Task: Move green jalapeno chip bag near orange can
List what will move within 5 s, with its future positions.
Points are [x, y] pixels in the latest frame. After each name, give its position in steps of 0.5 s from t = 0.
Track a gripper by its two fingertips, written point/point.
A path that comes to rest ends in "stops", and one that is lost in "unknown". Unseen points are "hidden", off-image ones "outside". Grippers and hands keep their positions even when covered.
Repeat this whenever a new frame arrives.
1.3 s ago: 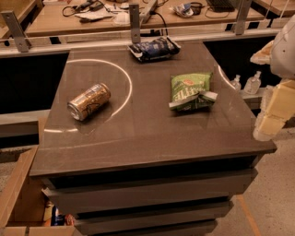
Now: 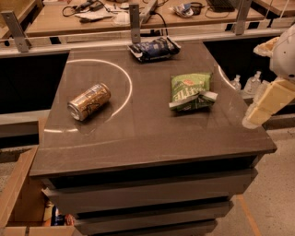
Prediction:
green jalapeno chip bag: [192, 91] [192, 91] [192, 91] [192, 91] [192, 91] [191, 92] [188, 91] [184, 91] [168, 90] [153, 89] [143, 89]
robot gripper: [248, 125]/[255, 50] [230, 116]/[241, 52] [225, 114]/[237, 53] [214, 118]/[228, 58] [206, 120]/[220, 63] [199, 115]/[210, 72] [193, 107]/[201, 79] [188, 97]/[193, 84] [174, 91]/[177, 83] [160, 90]/[163, 82] [150, 89]/[153, 81]

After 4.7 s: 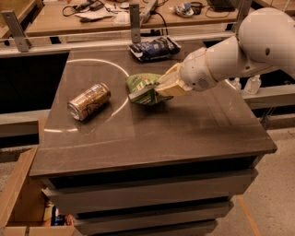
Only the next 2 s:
green jalapeno chip bag: [148, 89] [140, 89] [135, 91] [132, 94] [130, 97]
robot gripper: [156, 89]/[158, 81] [147, 89]/[150, 80] [142, 90]/[144, 82] [142, 98]/[144, 79] [149, 115]/[151, 62]

